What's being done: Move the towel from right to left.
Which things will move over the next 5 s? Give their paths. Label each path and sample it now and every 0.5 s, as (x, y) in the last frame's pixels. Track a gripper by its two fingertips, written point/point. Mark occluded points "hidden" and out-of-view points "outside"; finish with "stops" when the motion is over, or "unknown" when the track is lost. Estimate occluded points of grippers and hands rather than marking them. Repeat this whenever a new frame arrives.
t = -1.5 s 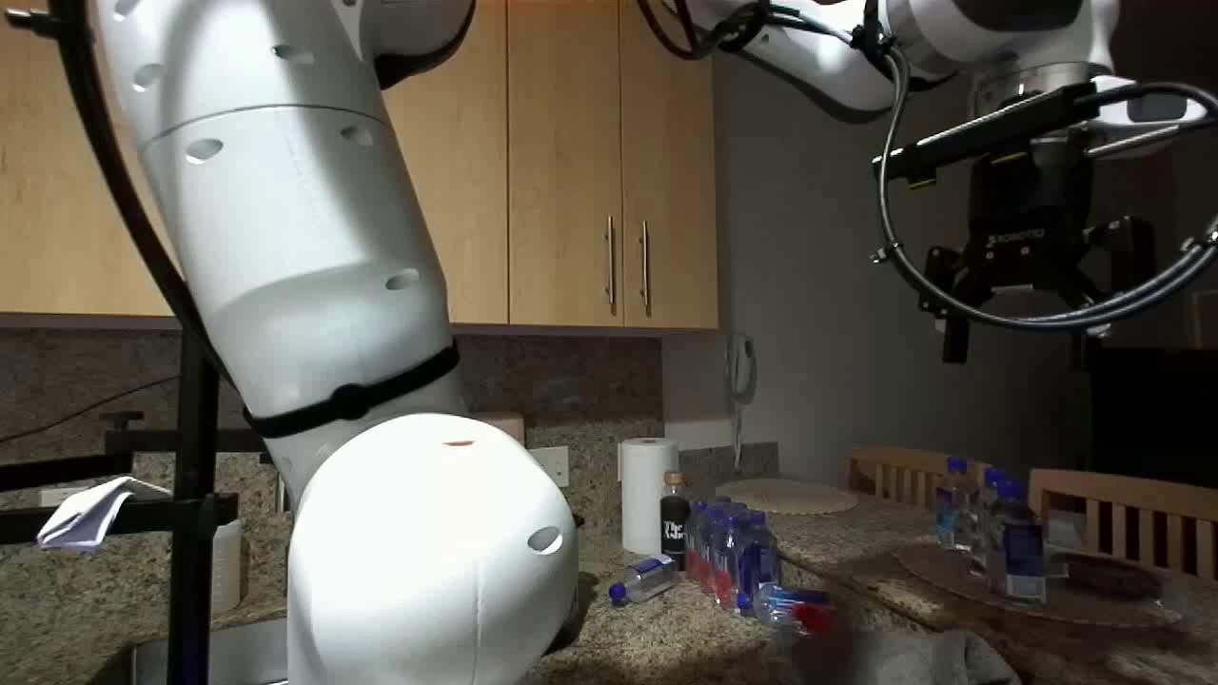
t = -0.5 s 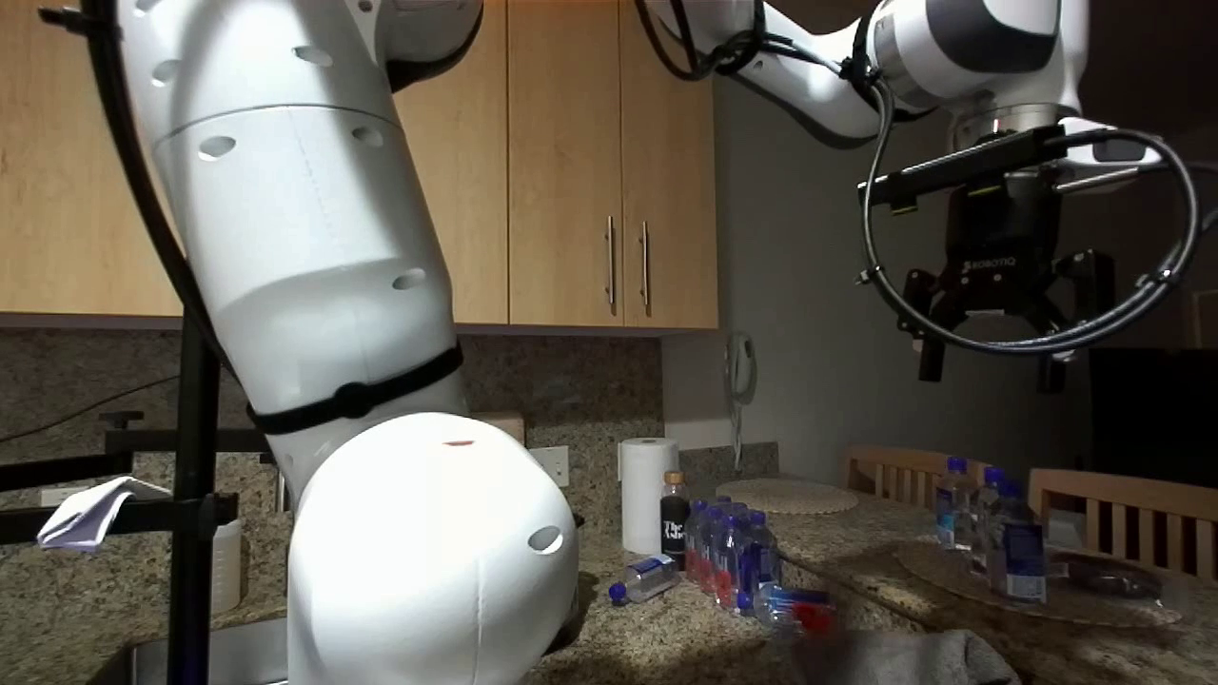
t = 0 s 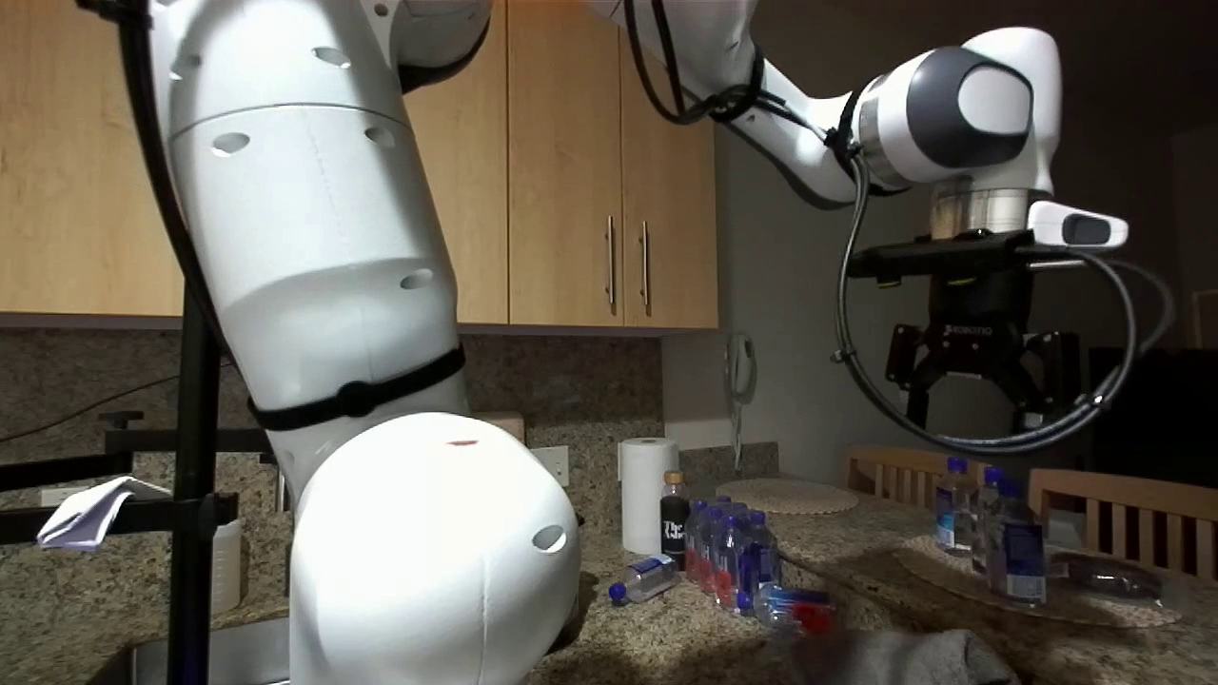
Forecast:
gripper: (1020, 454)/(923, 432) (994, 499)/(904, 471) (989, 497)/(900, 469) (960, 480)/(885, 453) (992, 514)/(916, 483) (983, 541)/(910, 509) (983, 550)/(909, 519) (983, 594)/(906, 562) (974, 630)/(900, 596) (986, 664)/(914, 629) (967, 681)/(931, 661)

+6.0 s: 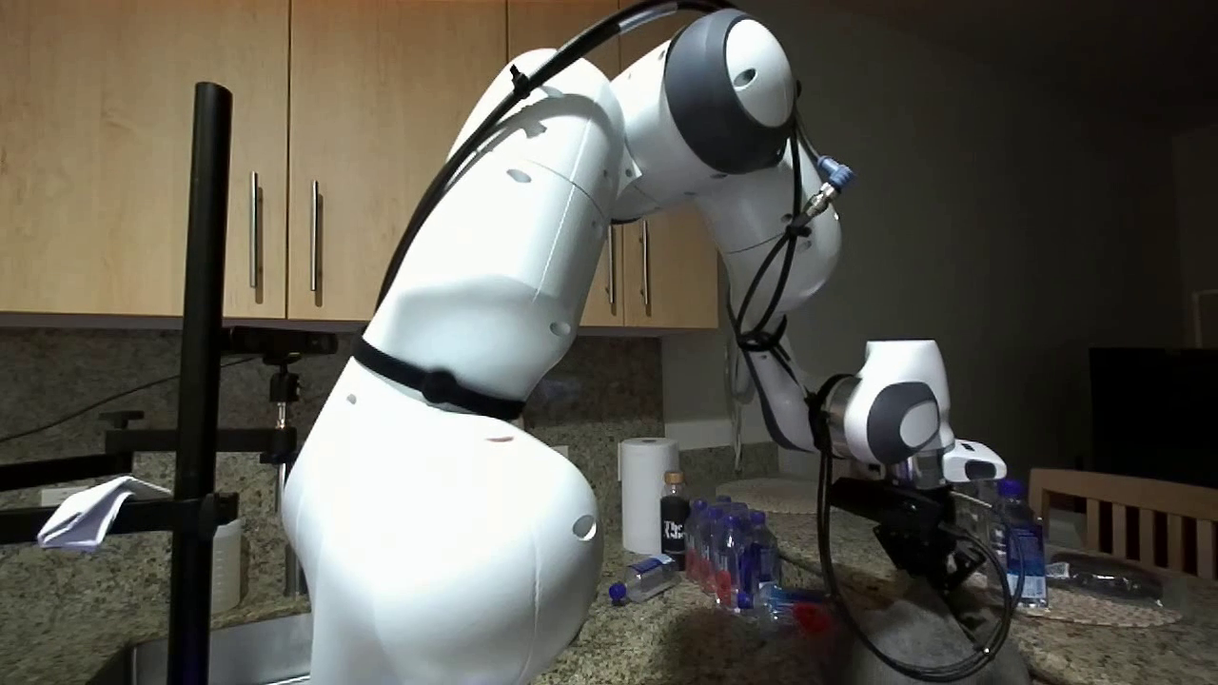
grey towel: (925, 655) (898, 612) (837, 554) (780, 556) (722, 558) (667, 563) (658, 610) (660, 634) (668, 637) (677, 635) (685, 634)
gripper: (937, 609)/(929, 605) (899, 540)/(891, 537) (839, 485)/(833, 483) (751, 474)/(746, 472) (682, 482)/(679, 480) (674, 492)/(671, 489) (663, 548)/(660, 545) (673, 578)/(671, 575) (666, 607)/(665, 604) (679, 595)/(677, 593) (697, 595)/(696, 593)

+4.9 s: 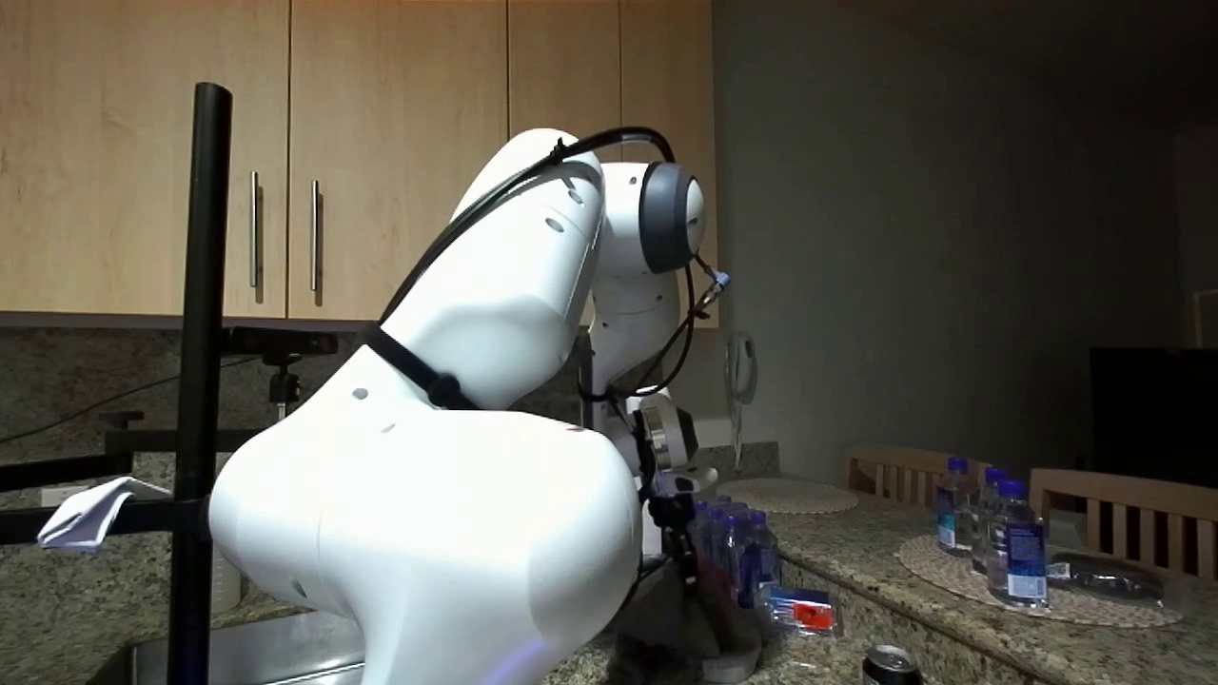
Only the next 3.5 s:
gripper: (693, 595)/(692, 592) (700, 598)/(695, 588) (702, 588)/(692, 569) (701, 565)/(689, 549) (698, 532)/(676, 524) (699, 503)/(672, 497) (689, 484)/(660, 477) (689, 485)/(660, 477)

